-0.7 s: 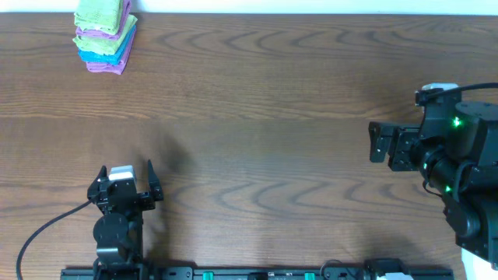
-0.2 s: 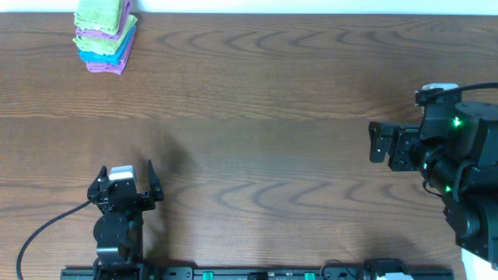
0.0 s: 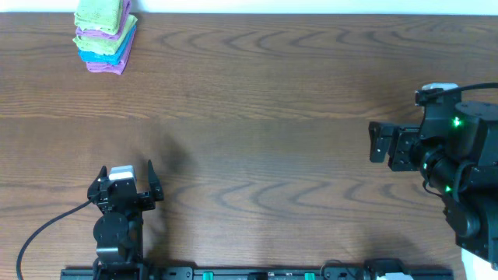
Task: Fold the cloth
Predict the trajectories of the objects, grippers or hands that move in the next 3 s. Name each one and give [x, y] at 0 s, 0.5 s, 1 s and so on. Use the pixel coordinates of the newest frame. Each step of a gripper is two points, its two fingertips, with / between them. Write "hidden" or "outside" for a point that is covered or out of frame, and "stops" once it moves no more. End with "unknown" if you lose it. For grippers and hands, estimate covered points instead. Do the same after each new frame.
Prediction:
robot's right gripper: [370, 122]/[421, 121] [377, 127]/[431, 125] [364, 172]/[412, 167] [353, 189]/[396, 185] [347, 196]/[387, 191] stops

